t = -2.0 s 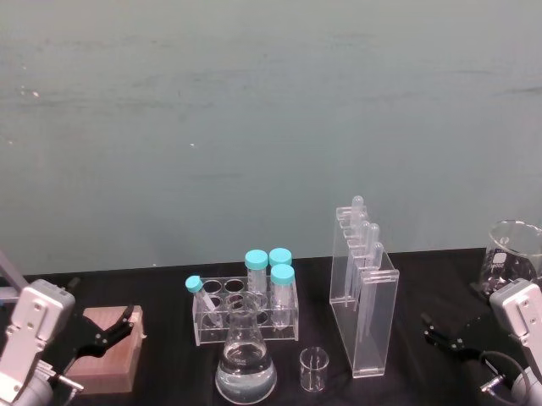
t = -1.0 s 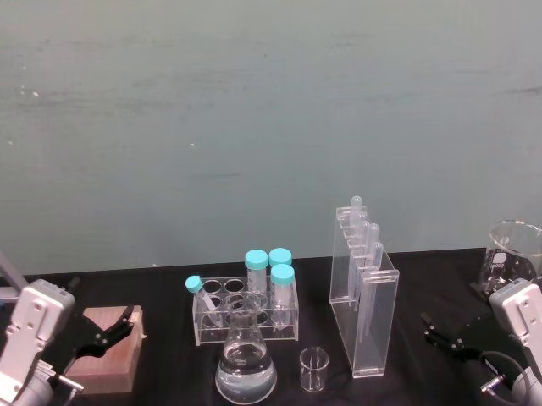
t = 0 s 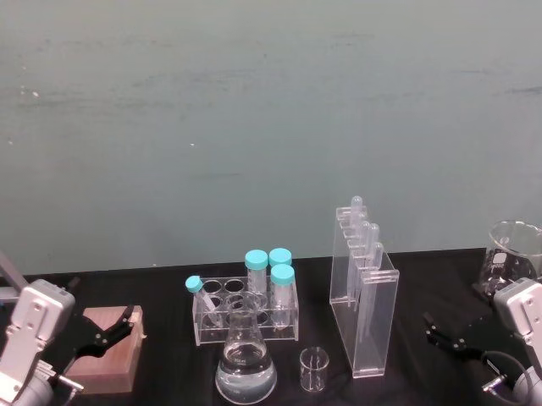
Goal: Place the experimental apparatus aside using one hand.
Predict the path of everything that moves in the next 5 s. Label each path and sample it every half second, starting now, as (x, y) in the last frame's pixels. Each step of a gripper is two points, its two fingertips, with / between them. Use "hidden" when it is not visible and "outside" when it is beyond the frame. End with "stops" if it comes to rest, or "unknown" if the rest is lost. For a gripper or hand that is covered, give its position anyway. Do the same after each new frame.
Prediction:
right gripper: (426, 316)/(476, 285) (433, 306)/(484, 278) (431, 294)/(485, 268) (411, 291)/(466, 261) (381, 287)/(438, 252) (361, 267)/(417, 244) (359, 268)/(417, 250) (353, 268)/(410, 253) (353, 268)/(410, 255) (347, 269)/(402, 258) (346, 267)/(401, 256)

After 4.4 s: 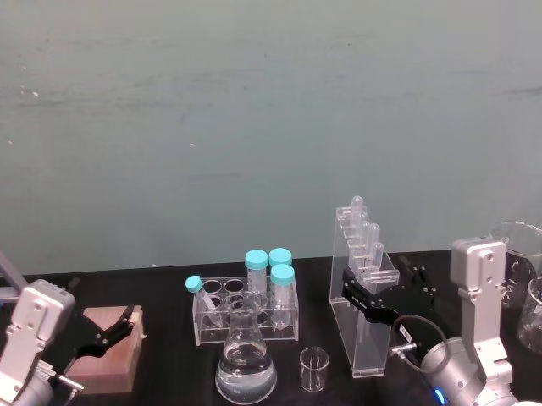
clear acrylic pipette rack: (362, 290) (362, 290) (362, 290) (362, 290) (362, 290) (362, 290) (361, 291) (358, 291) (357, 291) (361, 289) (371, 283)
right gripper: (347, 270)/(402, 258) (346, 268)/(401, 256) (345, 266)/(400, 255) (344, 263)/(399, 253) (343, 261)/(397, 251) (343, 261)/(397, 251) (348, 260)/(392, 252) (352, 258)/(388, 252) (352, 258)/(388, 252) (354, 256)/(390, 249) (364, 250)/(401, 244)

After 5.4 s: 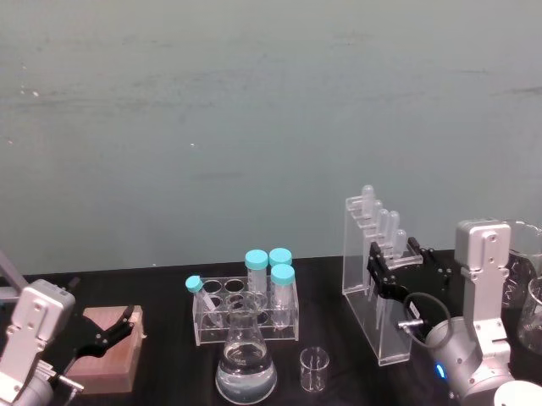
clear acrylic pipette rack: (380, 277) (403, 270) (424, 266) (441, 264) (460, 262) (474, 261) (478, 261) (477, 263) (475, 267) stops
right gripper: (374, 244)/(412, 239) (397, 236)/(436, 233) (420, 232)/(458, 229) (438, 228)/(477, 226) (458, 225)/(496, 223) (474, 224)/(512, 223) (479, 226)/(517, 224) (479, 228)/(516, 226) (476, 232)/(513, 230) (474, 233)/(510, 232) (473, 233)/(509, 233)

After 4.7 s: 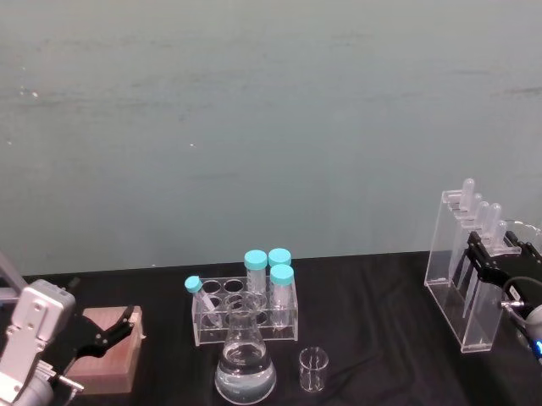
right gripper: (473, 233)/(509, 233) (473, 233)/(509, 233) (473, 233)/(509, 233) (467, 235)/(514, 234) (465, 233)/(518, 232) (465, 231)/(520, 230) (468, 230)/(524, 229) (476, 227)/(535, 223) (472, 217)/(534, 209) (445, 218)/(506, 203) (404, 248)/(455, 223)

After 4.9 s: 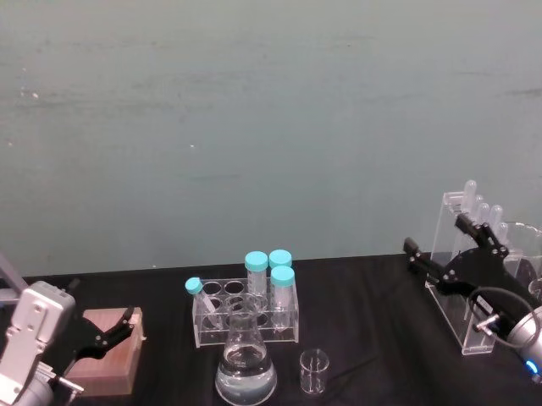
right gripper: (408, 241)/(461, 217) (389, 275)/(433, 248) (374, 298)/(413, 268) (361, 319)/(397, 285) (344, 340)/(377, 302) (328, 356)/(358, 313) (316, 367)/(344, 319) (307, 373)/(334, 323) (303, 376)/(328, 327) (299, 378)/(324, 330) (296, 380)/(319, 334)

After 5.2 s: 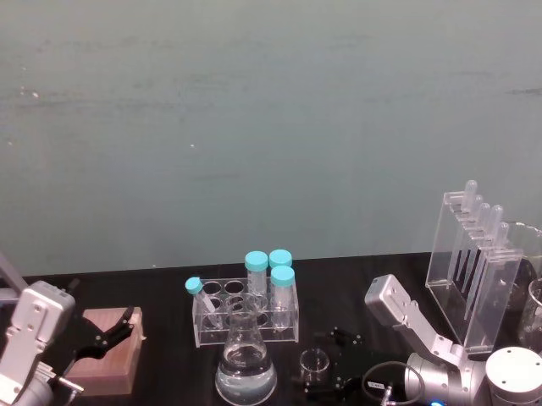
small glass beaker: (314, 370) (314, 370) (314, 370) (314, 370) (314, 369) (315, 368) (317, 366) (320, 358) (332, 340) (342, 319) (346, 305)
right gripper: (295, 381)/(318, 335) (292, 381)/(315, 337) (292, 381)/(315, 337) (292, 381)/(315, 337) (294, 373)/(310, 344) (295, 370)/(310, 345) (297, 367)/(312, 342) (300, 360)/(316, 335) (312, 339)/(331, 316) (324, 317)/(346, 298) (329, 299)/(351, 284)

